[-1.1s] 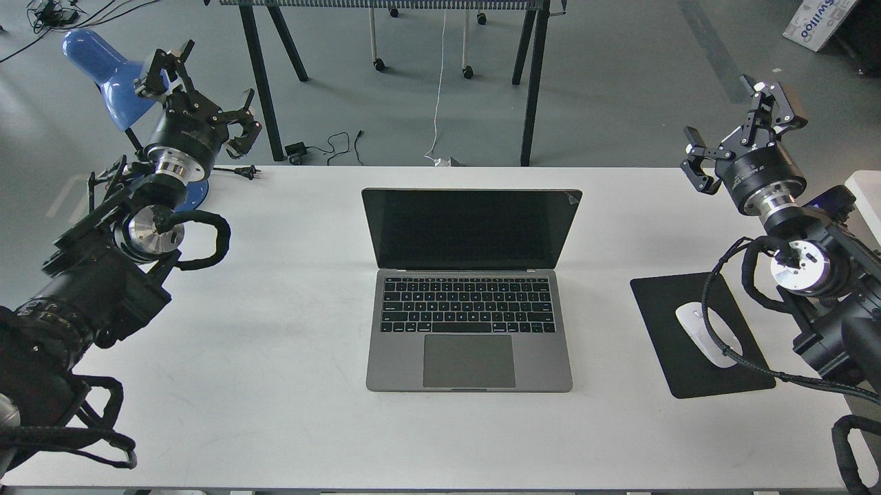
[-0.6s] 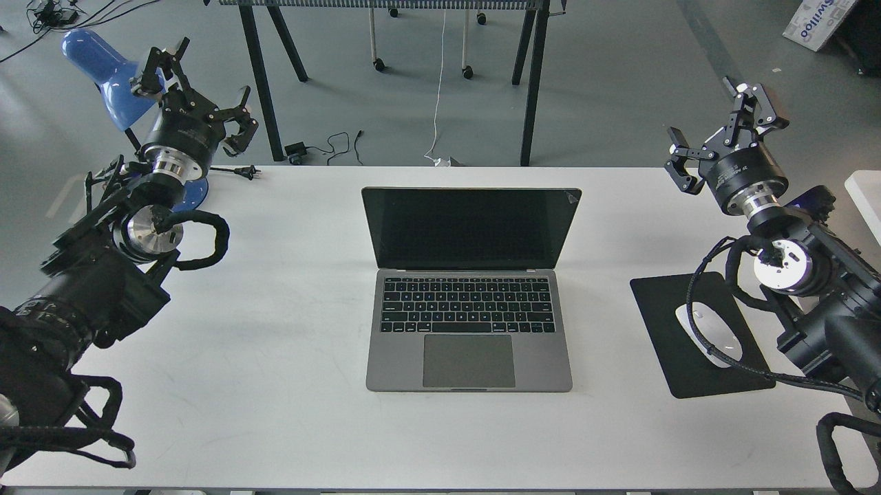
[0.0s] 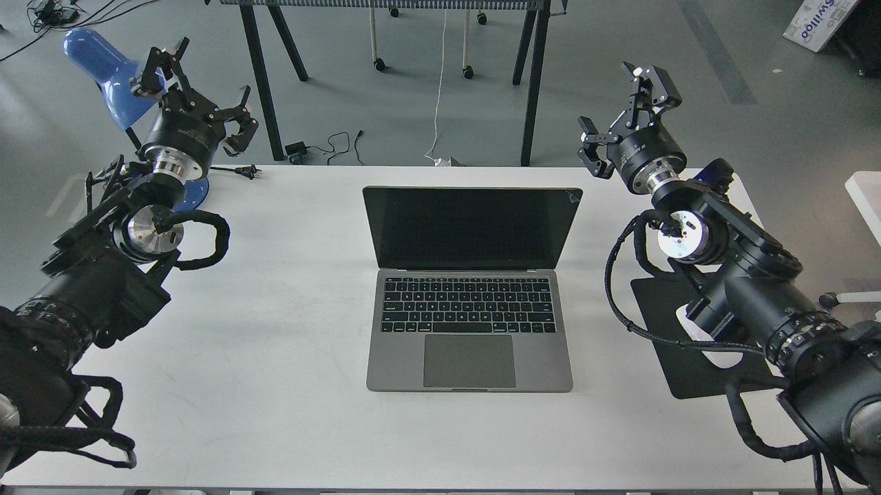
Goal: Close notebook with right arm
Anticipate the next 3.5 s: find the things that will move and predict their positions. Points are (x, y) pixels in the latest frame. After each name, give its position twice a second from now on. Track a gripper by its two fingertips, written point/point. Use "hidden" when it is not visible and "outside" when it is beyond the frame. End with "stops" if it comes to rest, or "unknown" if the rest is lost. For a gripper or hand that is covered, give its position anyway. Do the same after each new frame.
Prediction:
grey laptop: (471, 290) (471, 300) (471, 311) (469, 329) stops
robot's right gripper: (620, 64)/(580, 114) (553, 97)/(523, 148) (569, 126)/(541, 179) (556, 184)/(533, 235) (538, 235)/(524, 284) (519, 273)/(518, 320) (551, 181)/(534, 231) (735, 66)/(675, 114)

